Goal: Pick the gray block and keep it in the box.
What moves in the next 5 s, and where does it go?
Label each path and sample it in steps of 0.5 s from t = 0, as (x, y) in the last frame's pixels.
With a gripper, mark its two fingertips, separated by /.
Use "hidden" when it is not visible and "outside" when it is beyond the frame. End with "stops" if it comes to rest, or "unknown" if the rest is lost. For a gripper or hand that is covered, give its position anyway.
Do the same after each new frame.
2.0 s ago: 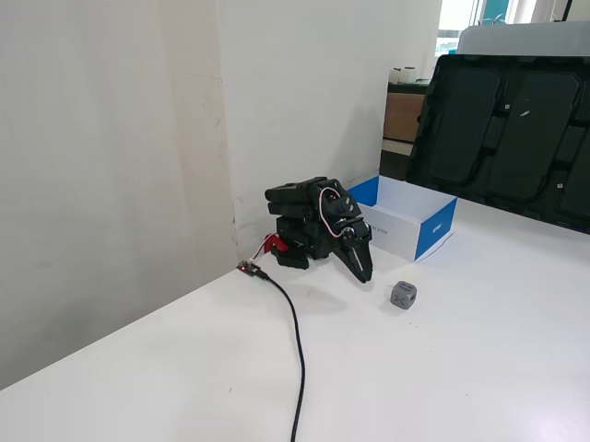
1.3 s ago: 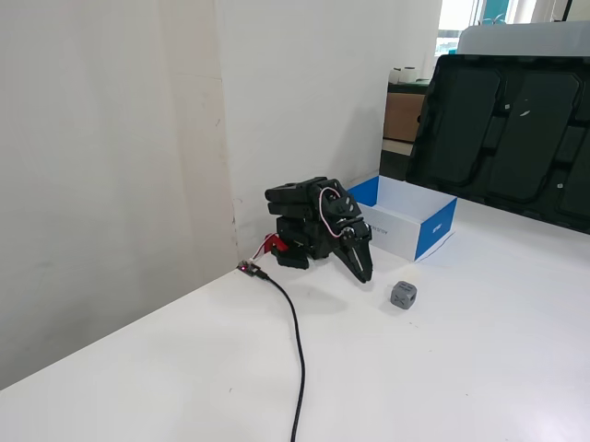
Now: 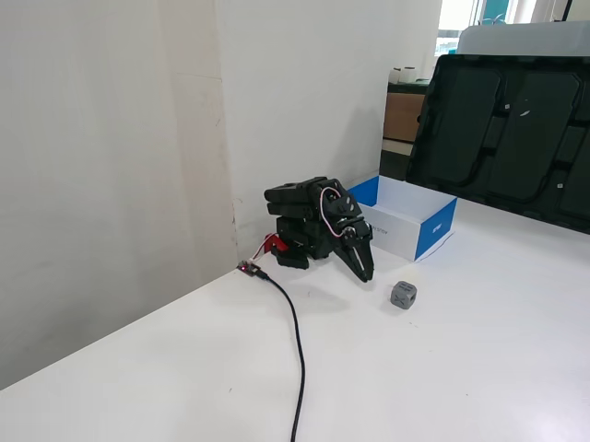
gray block: (403, 295) (403, 295) (403, 295) (403, 295) (403, 295) (403, 295) (403, 295) (402, 295) (402, 295) (405, 288) (425, 250)
gripper: (369, 281)/(369, 281) (368, 281)/(368, 281) (377, 263)/(377, 263) (382, 255)/(382, 255) (385, 265)/(386, 265) (390, 274)/(417, 281) (393, 283)/(421, 292) (389, 290)/(415, 300) (393, 291)/(417, 300) (397, 295)/(409, 299) (418, 271)/(431, 272)

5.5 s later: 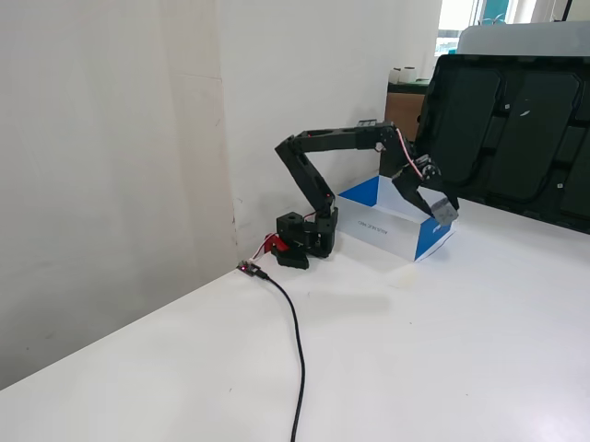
gray block: (444, 212) (431, 176) (413, 189) (395, 202) (381, 212) stops
gripper: (438, 220)/(451, 214) (425, 185)/(434, 177) (405, 181)/(412, 174) (402, 189)/(408, 183) (416, 206)/(416, 206) (398, 246)/(398, 246) (386, 262)/(386, 262) (379, 276)/(379, 276) stops

